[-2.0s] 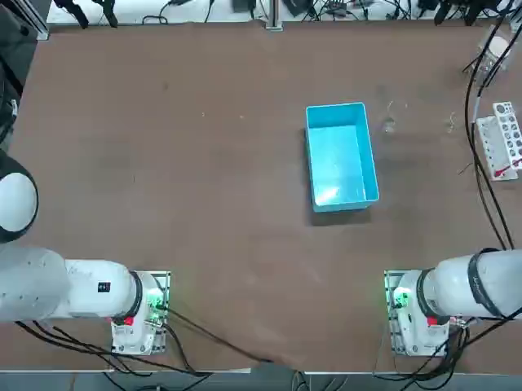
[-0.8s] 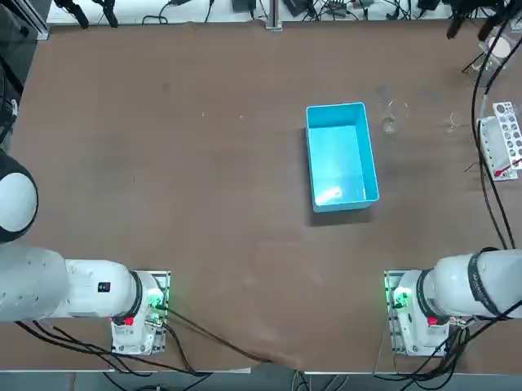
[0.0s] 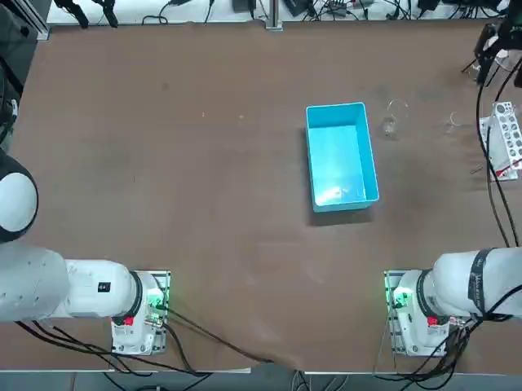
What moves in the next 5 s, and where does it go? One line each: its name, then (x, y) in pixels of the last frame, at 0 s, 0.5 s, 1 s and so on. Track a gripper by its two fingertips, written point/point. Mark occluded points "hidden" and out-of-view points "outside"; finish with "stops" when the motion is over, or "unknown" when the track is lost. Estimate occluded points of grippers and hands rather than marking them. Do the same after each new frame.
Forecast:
right gripper: (480, 83)/(517, 87) (484, 91)/(517, 96) (479, 103)/(510, 108) (469, 116)/(496, 121) (462, 121)/(485, 127) (458, 123)/(478, 131) (457, 124)/(473, 133) (457, 125)/(471, 134) (458, 125)/(470, 135) (458, 125)/(468, 134) (458, 125)/(466, 132)

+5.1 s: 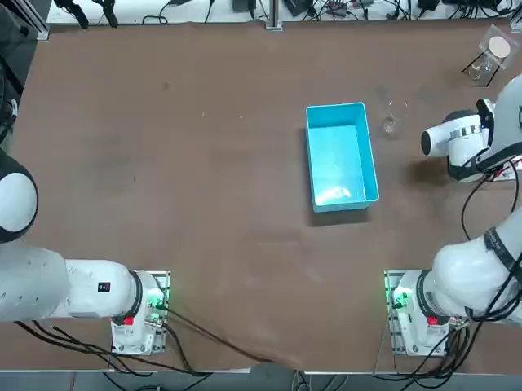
right gripper: (458, 125)/(465, 132) (459, 126)/(462, 130) (460, 125)/(462, 128) (465, 120)/(468, 123) (473, 113)/(476, 116) (474, 101)/(476, 105) (450, 87)/(452, 91) (421, 85)/(424, 89) (393, 83)/(396, 86) (390, 92)/(393, 95) (390, 102)/(392, 105)

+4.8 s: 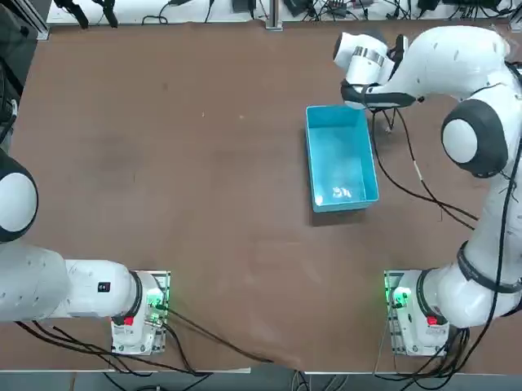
right gripper: (390, 98)/(392, 101) (390, 107)/(392, 110) (387, 108)/(393, 111) (385, 109)/(394, 113) (378, 111)/(405, 116) (380, 103)/(410, 110) (398, 85)/(431, 95) (436, 92)/(467, 100) (464, 112)/(491, 119) (478, 139)/(502, 146) (485, 156)/(507, 163)

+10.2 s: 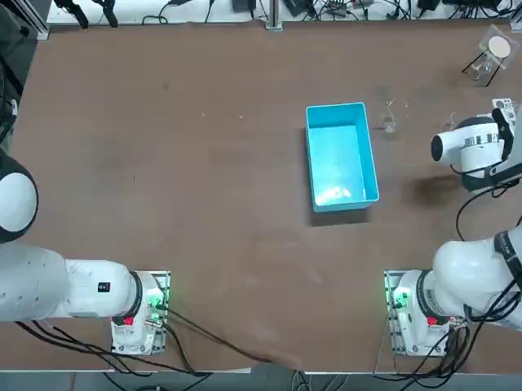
red plastic spatula: hidden hidden hidden hidden hidden hidden hidden (517, 150) (509, 132) hidden hidden
right gripper: (495, 160)/(506, 169) (497, 160)/(507, 168) (499, 160)/(508, 167) (501, 160)/(509, 166) (504, 160)/(509, 165) (507, 160)/(510, 164) (509, 156)/(512, 160) (511, 151)/(514, 154) (506, 133)/(508, 136) (494, 107)/(497, 110) (474, 95)/(476, 99)

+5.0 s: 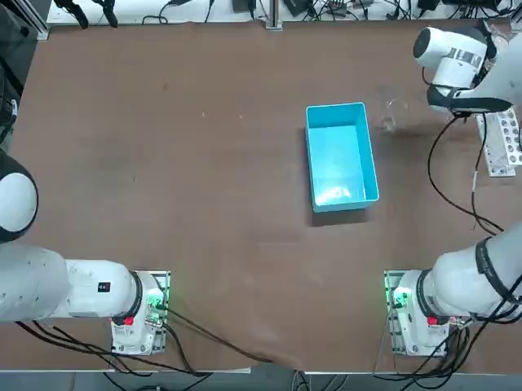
right gripper: (474, 95)/(476, 99) (467, 105)/(470, 108) (465, 108)/(468, 112) (464, 110)/(467, 113) (460, 110)/(468, 114) (455, 109)/(470, 115) (455, 92)/(481, 99) (462, 78)/(489, 84) (452, 72)/(481, 75) (434, 66)/(465, 68) (428, 62)/(459, 65)

